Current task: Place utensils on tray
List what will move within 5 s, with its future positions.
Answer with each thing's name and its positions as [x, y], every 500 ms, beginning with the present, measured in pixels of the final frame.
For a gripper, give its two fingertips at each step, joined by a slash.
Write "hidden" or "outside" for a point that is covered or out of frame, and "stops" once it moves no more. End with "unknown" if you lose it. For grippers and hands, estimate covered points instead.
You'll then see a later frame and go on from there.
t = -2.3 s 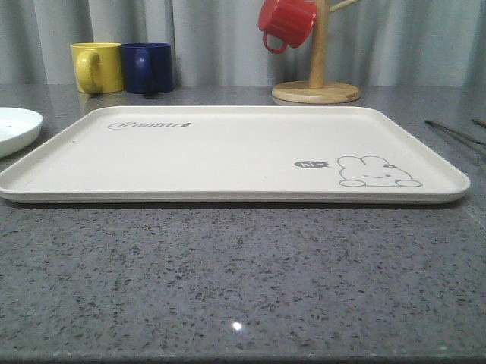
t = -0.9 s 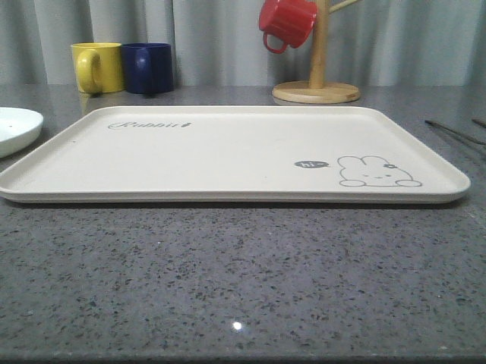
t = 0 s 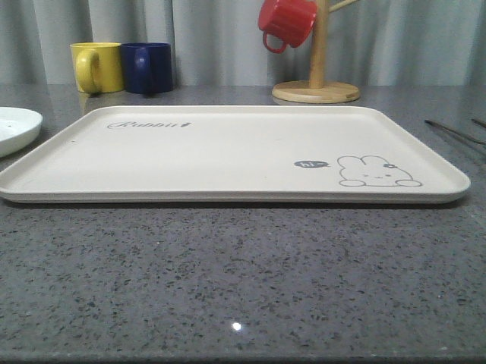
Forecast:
white plate: [17, 130] [17, 130] [17, 130] [18, 128] [20, 78] [83, 76] [131, 105] [135, 133] [139, 143] stops
robot's left gripper: outside outside outside outside outside outside [18, 40]/[19, 39] [6, 54]/[27, 49] outside outside outside

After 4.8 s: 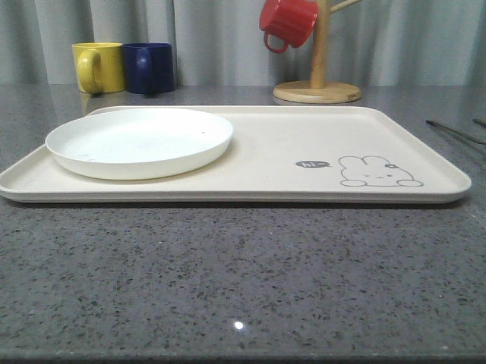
metal fork: [461, 135] [461, 135] [461, 135] [461, 135] [461, 135] [461, 126] [434, 88] [318, 95] [284, 136] [277, 145] [274, 147]
robot's right gripper: outside outside outside outside [451, 121]/outside [464, 135]/[472, 136] [440, 72]/[445, 72] [292, 72]/[296, 74] [267, 112]/[271, 114] [257, 123]/[276, 132] [268, 88]/[305, 102]

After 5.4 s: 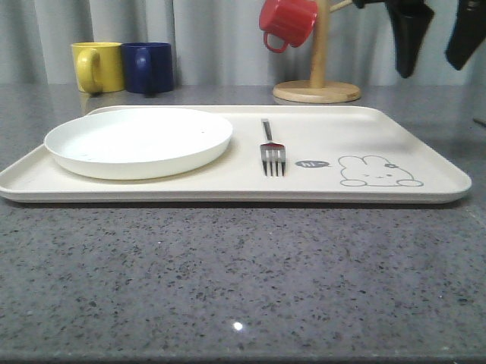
metal chopsticks: [480, 123] [481, 122] [481, 122] [461, 113] [411, 91] [343, 128] [331, 145] [329, 149] stops
robot's right gripper: [394, 59]/[438, 55] outside outside outside [415, 74]/[427, 76] [330, 118]/[342, 122] [311, 128]/[339, 138] [355, 59]/[404, 66] outside outside outside

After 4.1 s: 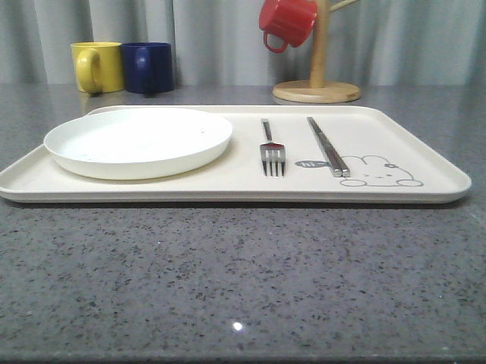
metal spoon: hidden hidden hidden [456, 79] [417, 116] [388, 144] [381, 148] [377, 151] stops
robot's right gripper: outside outside outside outside [376, 95]/[380, 96] [361, 121]/[379, 125] [379, 69]/[395, 73] outside outside outside outside

